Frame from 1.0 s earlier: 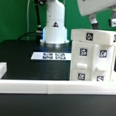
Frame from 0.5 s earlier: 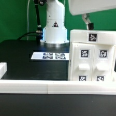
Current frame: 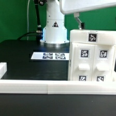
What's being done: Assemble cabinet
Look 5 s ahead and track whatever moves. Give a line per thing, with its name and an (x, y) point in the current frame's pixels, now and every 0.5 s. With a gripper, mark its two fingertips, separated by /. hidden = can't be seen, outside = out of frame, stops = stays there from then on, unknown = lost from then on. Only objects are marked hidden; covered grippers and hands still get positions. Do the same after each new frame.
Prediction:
white cabinet top: (94, 37) (94, 37) (94, 37) (94, 37) (94, 37) (93, 37) (95, 37) (97, 37) (96, 37) (96, 37) (98, 37)
white cabinet body with doors: (92, 64) (92, 64) (92, 64) (92, 64) (92, 64) (91, 64) (91, 63) (93, 63) (94, 63) (96, 63) (97, 64)
gripper: (85, 28)/(115, 24) (86, 26)/(112, 24) (93, 29)/(104, 29) (99, 34)/(97, 33) (96, 34)/(96, 33) (94, 33)/(97, 33) (89, 34)/(101, 34) (86, 33)/(104, 34) (86, 33)/(107, 33) (87, 35)/(107, 34) (92, 36)/(106, 34)

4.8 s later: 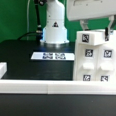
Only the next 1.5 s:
gripper: (89, 36)/(107, 35) (94, 36)/(102, 35) (98, 35)/(97, 35) (98, 36)/(99, 36)

